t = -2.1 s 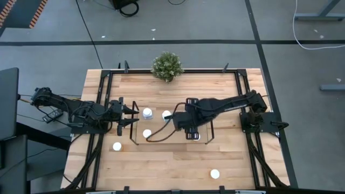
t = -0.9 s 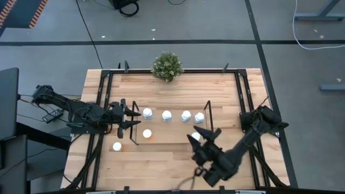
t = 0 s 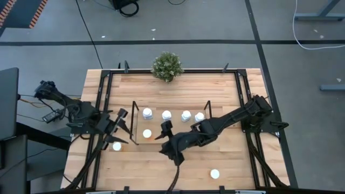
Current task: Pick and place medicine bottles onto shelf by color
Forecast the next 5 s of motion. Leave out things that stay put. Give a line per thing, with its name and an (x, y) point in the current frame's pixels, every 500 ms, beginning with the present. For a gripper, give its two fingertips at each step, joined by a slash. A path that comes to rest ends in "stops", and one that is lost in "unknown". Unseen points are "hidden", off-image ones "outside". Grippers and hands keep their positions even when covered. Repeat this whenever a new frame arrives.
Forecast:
robot's left gripper: (134, 136)/(129, 143) (133, 115)/(133, 123) (126, 126)/(129, 132) (115, 143)/(119, 148) (111, 144)/(115, 150) (111, 140)/(119, 149) (114, 142)/(121, 150) (115, 143)/(121, 151) (117, 148)/(122, 154) (125, 158)/(129, 165) (140, 157)/(143, 164)
robot's right gripper: (160, 150)/(156, 138) (172, 130)/(171, 118) (208, 106)/(209, 92) (206, 113)/(205, 100) (203, 119)/(201, 106) stops

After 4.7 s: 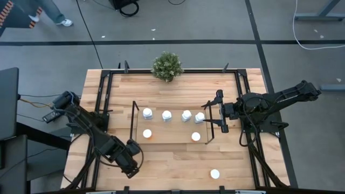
robot's left gripper: (129, 161)/(133, 167) (149, 149)/(152, 157) (159, 131)/(161, 139) (163, 129)/(164, 136) (164, 129)/(165, 137) (167, 129)/(168, 138) (165, 128)/(166, 137) (168, 127)/(169, 133) (170, 130)/(170, 130) (170, 133)/(170, 133) (168, 133)/(168, 133)

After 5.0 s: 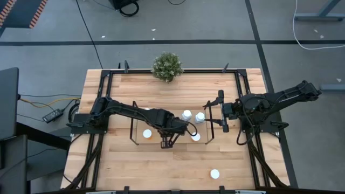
robot's left gripper: (168, 133)/(168, 133) (166, 133)/(166, 133) (164, 132)/(164, 133) (166, 130)/(167, 134) (167, 124)/(167, 128) (168, 135)/(169, 136) (176, 139)/(176, 139) (171, 123)/(171, 123) (169, 122)/(169, 126) (168, 128)/(166, 136) (168, 129)/(166, 136)
robot's right gripper: (204, 120)/(202, 107) (204, 120)/(202, 107) (204, 120)/(202, 107) (204, 120)/(202, 107) (204, 120)/(202, 108) (201, 135)/(199, 121) (205, 151)/(201, 138) (209, 165)/(206, 153) (214, 178)/(210, 166) (215, 181)/(211, 167) (217, 181)/(213, 167)

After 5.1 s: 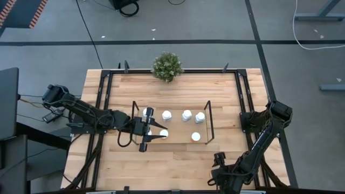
orange pill bottle with white cap: (215, 174) (215, 174) (215, 174) (215, 174) (205, 174) (185, 153) hidden hidden hidden hidden hidden
robot's right gripper: (217, 181)/(213, 167) (217, 181)/(213, 168) (216, 181)/(212, 168) (216, 179)/(213, 169) (207, 180)/(203, 170) (186, 158)/(183, 149) (180, 142)/(177, 133) (180, 136)/(178, 128) (181, 139)/(179, 130) (181, 138)/(178, 129) (183, 137)/(181, 127)

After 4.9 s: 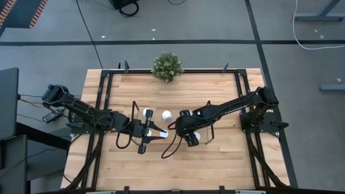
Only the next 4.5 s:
robot's left gripper: (167, 132)/(166, 138) (167, 127)/(167, 131) (160, 118)/(160, 119) (152, 112)/(152, 112) (139, 107)/(139, 107) (132, 107)/(132, 107) (135, 112)/(135, 112) (135, 114)/(135, 114) stops
robot's right gripper: (182, 138)/(180, 128) (186, 122)/(185, 111) (196, 109)/(196, 106) (207, 106)/(207, 104) (213, 109)/(213, 107) (215, 110)/(215, 109) (215, 116)/(215, 114) stops

